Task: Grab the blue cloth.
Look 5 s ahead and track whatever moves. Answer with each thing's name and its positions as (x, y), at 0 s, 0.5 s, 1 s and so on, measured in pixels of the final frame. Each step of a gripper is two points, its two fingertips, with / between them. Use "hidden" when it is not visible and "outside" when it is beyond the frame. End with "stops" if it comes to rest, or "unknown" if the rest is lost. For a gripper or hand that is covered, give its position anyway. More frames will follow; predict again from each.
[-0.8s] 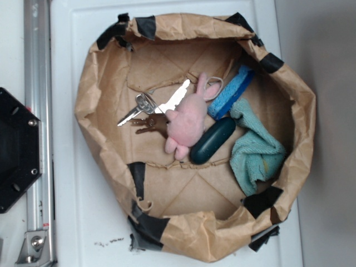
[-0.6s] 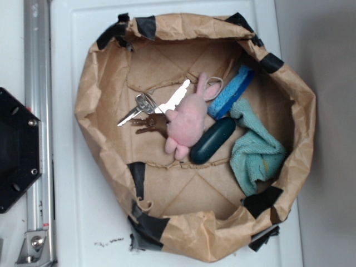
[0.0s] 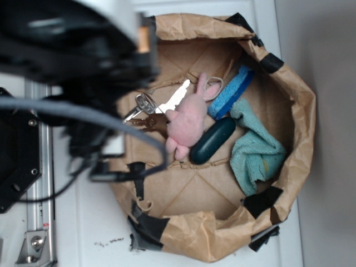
light blue cloth: (256, 149) (256, 149) (256, 149) (255, 153) (254, 154) (251, 152) (249, 151) (248, 151) (244, 151) (243, 150) (247, 142)
pink plush bunny: (189, 118) (189, 118) (189, 118) (189, 118) (189, 118) (185, 114) (182, 111) stops
dark green oval case: (212, 141) (212, 141) (212, 141) (212, 141) (212, 140) (209, 138) stops
black robot gripper: (111, 142)/(125, 89) (177, 143)/(196, 96) (213, 149)/(236, 108) (222, 162)/(247, 123) (225, 164)/(248, 132) (220, 147)/(234, 127) (217, 133)/(226, 121) (214, 150)/(237, 115) (219, 162)/(247, 121) (226, 161)/(247, 131) (229, 142)/(238, 130)

